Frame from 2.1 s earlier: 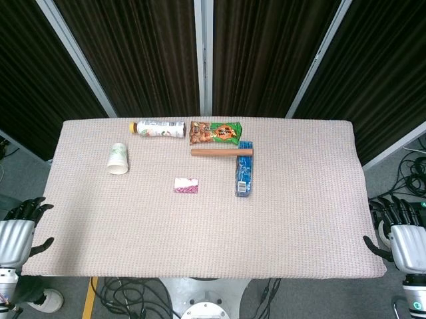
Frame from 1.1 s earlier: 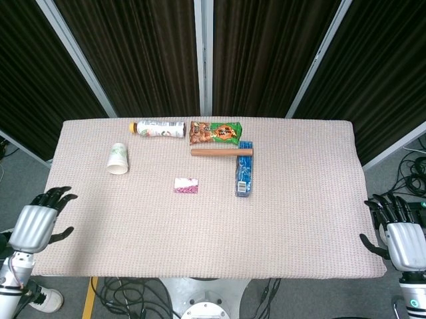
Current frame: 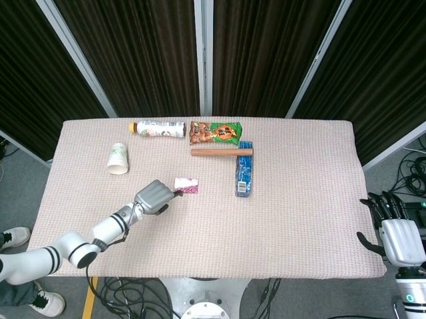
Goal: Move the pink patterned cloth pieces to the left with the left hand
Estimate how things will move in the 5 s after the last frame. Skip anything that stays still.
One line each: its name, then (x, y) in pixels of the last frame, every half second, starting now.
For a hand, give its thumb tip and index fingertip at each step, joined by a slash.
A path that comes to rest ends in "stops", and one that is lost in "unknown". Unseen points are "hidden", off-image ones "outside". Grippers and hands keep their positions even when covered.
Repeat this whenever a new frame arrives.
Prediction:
pink patterned card: (186, 185) (186, 185) (185, 185) (179, 183) (179, 183) (178, 183) (166, 185) (155, 187) (151, 188) stops
pink patterned card: (186, 185) (186, 185) (186, 185) (186, 185) (186, 185) (186, 185) (184, 185) (184, 185) (184, 185) (184, 187) (182, 197)
left robot hand: (168, 205)/(182, 195) (172, 198)/(184, 188) (170, 193)/(180, 184) (158, 192)/(169, 183) (167, 193)/(179, 183) (176, 193)/(187, 182) (165, 193)/(176, 184) (155, 194)/(166, 185) (161, 193)/(172, 183) (176, 196)/(186, 185) (175, 205)/(185, 195)
right robot hand: (357, 233)/(360, 200) (361, 232)/(364, 200) (364, 233)/(368, 200) (363, 233)/(367, 200) (366, 234)/(370, 201) (370, 234)/(374, 201) stops

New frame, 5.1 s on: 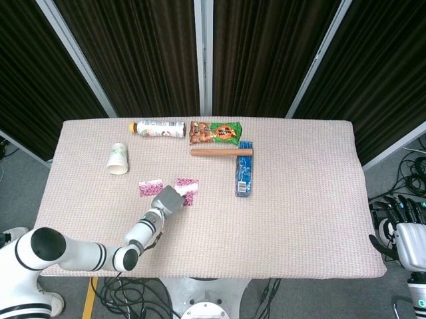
pink patterned card: (186, 186) (186, 186) (186, 186) (186, 186) (186, 186) (186, 187) (180, 181) (163, 181) (151, 185) stops
left robot hand: (175, 207)/(185, 197) (177, 203)/(188, 191) (181, 193)/(192, 177) (180, 193)/(192, 175) (180, 193)/(190, 177) (180, 193)/(189, 178) (173, 188)/(182, 172) (156, 187)/(164, 171) (145, 192)/(152, 175) stops

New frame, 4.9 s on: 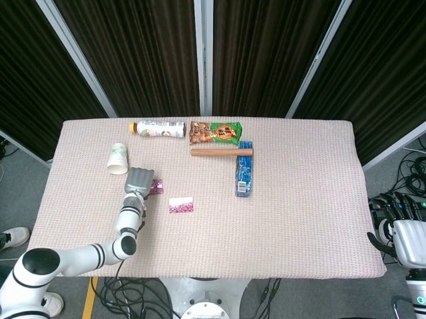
pink patterned card: (181, 205) (181, 205) (181, 205) (181, 205) (181, 205) (181, 205) (181, 206) (179, 206) (170, 194) (154, 186) (151, 187)
left robot hand: (145, 193)/(153, 177) (145, 193)/(152, 178) (147, 193)/(155, 176) (164, 205)/(173, 184) (172, 211)/(182, 193) (175, 212)/(185, 195) (178, 213)/(189, 197) (176, 212)/(186, 196) (166, 200)/(175, 184) (150, 192)/(158, 176) (146, 193)/(152, 177)

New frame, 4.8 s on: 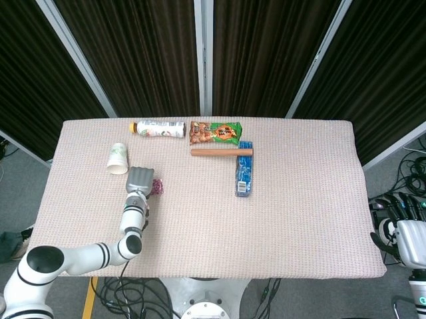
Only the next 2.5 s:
left robot hand: (146, 193)/(153, 177) (145, 193)/(151, 177) (147, 194)/(153, 177) (148, 195)/(154, 177) (149, 189)/(154, 165) (116, 186)/(120, 159)

